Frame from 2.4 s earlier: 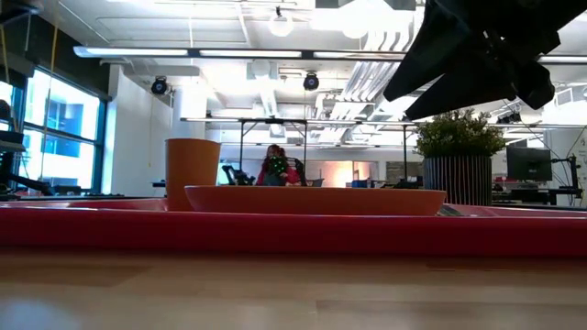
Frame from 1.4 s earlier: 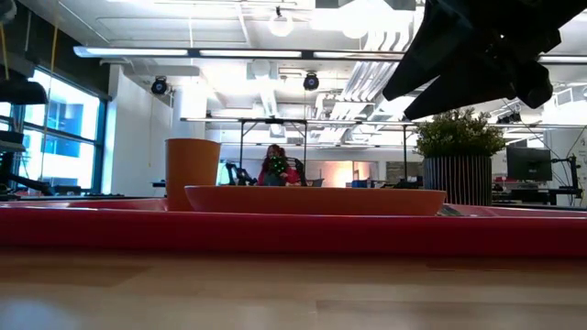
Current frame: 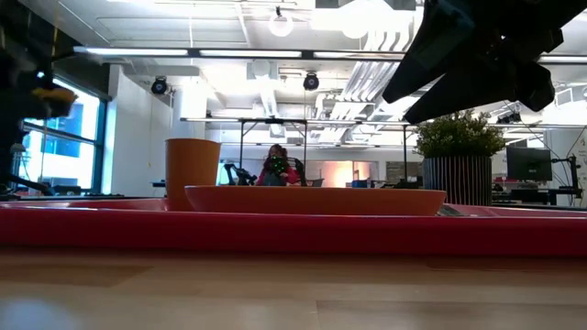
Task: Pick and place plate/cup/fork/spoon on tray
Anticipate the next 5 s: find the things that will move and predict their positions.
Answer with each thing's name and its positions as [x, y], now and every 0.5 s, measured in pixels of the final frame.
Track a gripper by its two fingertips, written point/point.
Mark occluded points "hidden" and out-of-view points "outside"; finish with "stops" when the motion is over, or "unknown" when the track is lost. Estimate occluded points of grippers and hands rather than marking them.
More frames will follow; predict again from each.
fork with orange handle: hidden hidden hidden hidden [103, 69] [136, 66] [177, 62] [218, 59] [248, 66] [290, 87] [409, 141]
robot's left gripper: outside outside [10, 207]/[11, 207] [111, 84]/[111, 83] [154, 38]/[154, 37] [203, 75]/[204, 74] [230, 45]/[232, 43] [234, 39]/[236, 37] [253, 24]/[255, 22] [241, 36]/[246, 32] [189, 50]/[193, 47]
robot's right gripper: [385, 104]/[405, 124] [385, 101]/[405, 123] [375, 107]/[396, 126] [355, 89]/[376, 111] outside/[319, 18] [274, 73]/[292, 86] [228, 42]/[242, 58] [222, 40]/[233, 57] [226, 48]/[234, 61] [262, 85]/[263, 86] [394, 154]/[395, 155]

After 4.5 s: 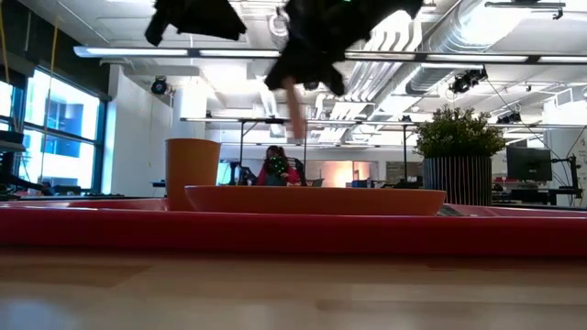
fork with orange handle: [290, 87] [409, 141] [466, 177] [476, 196] [478, 206] [479, 212] [479, 212] [479, 212] [477, 212] stops
orange plate: [316, 201] [318, 201] [313, 201] [306, 201] stops
robot's left gripper: [241, 36]/[246, 32] [189, 50]/[193, 47] [204, 42]/[204, 42] [205, 44]/[205, 43] [196, 35]/[197, 33] [196, 49]/[197, 48] [197, 48]/[197, 47] [202, 54]/[203, 54] [202, 86]/[202, 86] [199, 72]/[199, 71] [156, 16]/[156, 15]
robot's right gripper: [262, 85]/[263, 86] [394, 154]/[395, 155] [429, 182]/[430, 183] [418, 194]/[428, 206] [426, 163]/[439, 179] [480, 218]/[488, 226] [463, 188]/[468, 195] [457, 207]/[462, 212] [457, 200]/[463, 205] [419, 132]/[422, 137] outside

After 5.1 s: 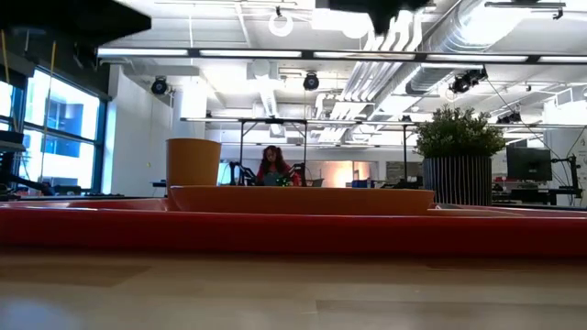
fork with orange handle: [473, 212] [473, 212] [474, 212] [480, 212] [488, 212] [488, 212] [473, 213] [468, 213] [447, 215] [440, 217] [440, 217]
metal spoon: [450, 212] [450, 212] [450, 212] [452, 212] [461, 212] [463, 212] [464, 212] stops
robot's left gripper: [152, 21]/[152, 21] [147, 16]/[147, 15] [157, 32]/[157, 31] [161, 36]/[161, 35] [161, 36]/[161, 35] [161, 36]/[161, 36] [161, 36]/[161, 35] [161, 36]/[161, 36] stops
robot's right gripper: [329, 1]/[328, 2] [380, 141]/[380, 141] [372, 186]/[372, 186] [389, 217]/[389, 217] [417, 181]/[417, 181] [496, 222]/[496, 222] [480, 204]/[480, 204] [448, 203]/[448, 203] [456, 226]/[456, 226] [460, 206]/[460, 206] [479, 201]/[479, 201]

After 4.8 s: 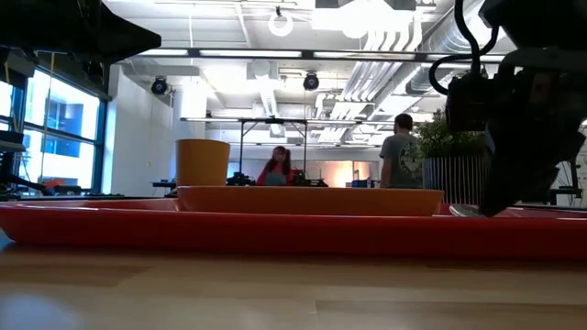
fork with orange handle: [440, 217] [440, 217] [440, 217] [440, 217] [440, 217] [440, 217] [462, 195] [445, 208] [435, 216] stops
orange plate: [311, 202] [311, 202] [311, 202] [311, 202] [302, 202] [294, 202] stops
robot's left gripper: [161, 40]/[161, 39] [161, 41]/[161, 41] [161, 41]/[161, 41] [161, 40]/[161, 40] [161, 39]/[161, 39] [158, 40]/[158, 40] [158, 44]/[158, 44] [158, 44]/[158, 44] [164, 32]/[164, 32] [177, 20]/[177, 20] [158, 41]/[158, 41]
robot's right gripper: [480, 216]/[480, 216] [468, 203]/[468, 203] [474, 201]/[474, 201] [482, 222]/[482, 222] [440, 210]/[440, 210] [395, 204]/[395, 204] [403, 220]/[403, 220] [425, 219]/[425, 219] [399, 162]/[399, 162] [366, 34]/[366, 34] [434, 32]/[434, 32]

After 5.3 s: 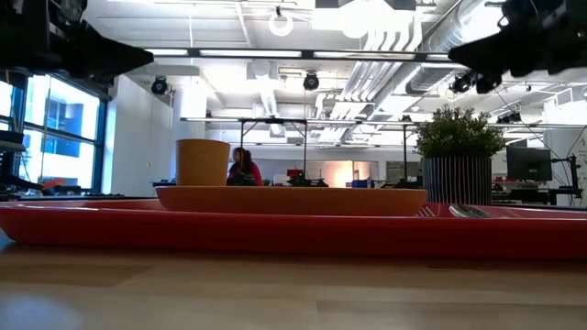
robot's left gripper: [154, 55]/[154, 55] [147, 72]/[147, 72] [146, 72]/[146, 72] [138, 86]/[138, 86] [122, 60]/[122, 60] [130, 65]/[130, 65] stops
robot's right gripper: [448, 50]/[448, 50] [462, 82]/[462, 82] stops

